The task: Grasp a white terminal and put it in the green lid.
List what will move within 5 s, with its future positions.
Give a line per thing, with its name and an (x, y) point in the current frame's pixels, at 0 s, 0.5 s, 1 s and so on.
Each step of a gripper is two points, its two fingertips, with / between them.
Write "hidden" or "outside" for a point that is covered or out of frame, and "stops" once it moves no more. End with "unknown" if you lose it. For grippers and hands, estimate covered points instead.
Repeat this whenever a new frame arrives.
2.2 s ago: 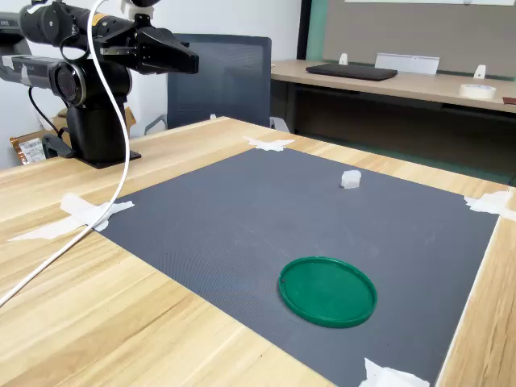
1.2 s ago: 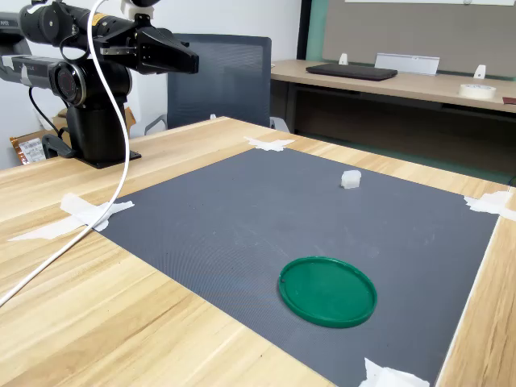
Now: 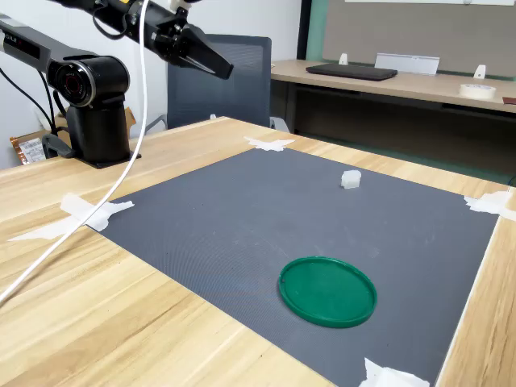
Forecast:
gripper: (231, 75)/(231, 75) (248, 55)/(248, 55) (258, 68)/(258, 68) (280, 49)/(281, 49) (274, 74)/(282, 74) (302, 62)/(311, 61) (321, 103)/(340, 106) (331, 148)/(353, 156) (349, 147)/(372, 159) (338, 153)/(359, 167) (340, 162)/(362, 174)

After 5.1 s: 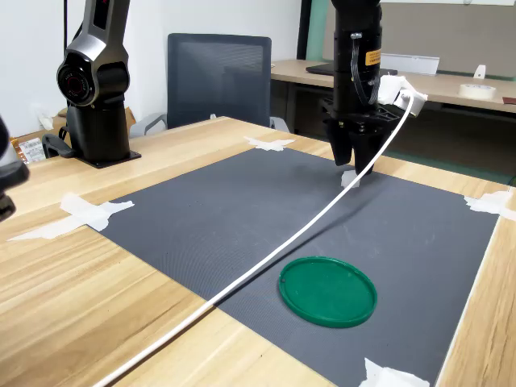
white terminal block: (351, 179) (351, 179) (347, 179) (361, 152) hidden (318, 153) (295, 175) (304, 214) (321, 244) (316, 261) (312, 268)
gripper: (343, 162)/(365, 174) (342, 173)/(362, 185) (344, 182)/(348, 185) (356, 165)/(361, 167) (369, 129)/(374, 131) (336, 152)/(339, 155) (270, 185)/(269, 189) (311, 216)/(312, 222) (312, 251)/(314, 258) (312, 258)/(320, 282) (412, 173)/(430, 177)

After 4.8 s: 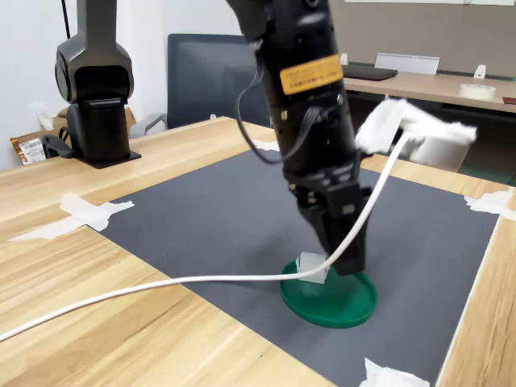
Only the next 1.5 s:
gripper: (336, 247)/(348, 273) (448, 71)/(451, 68) outside outside

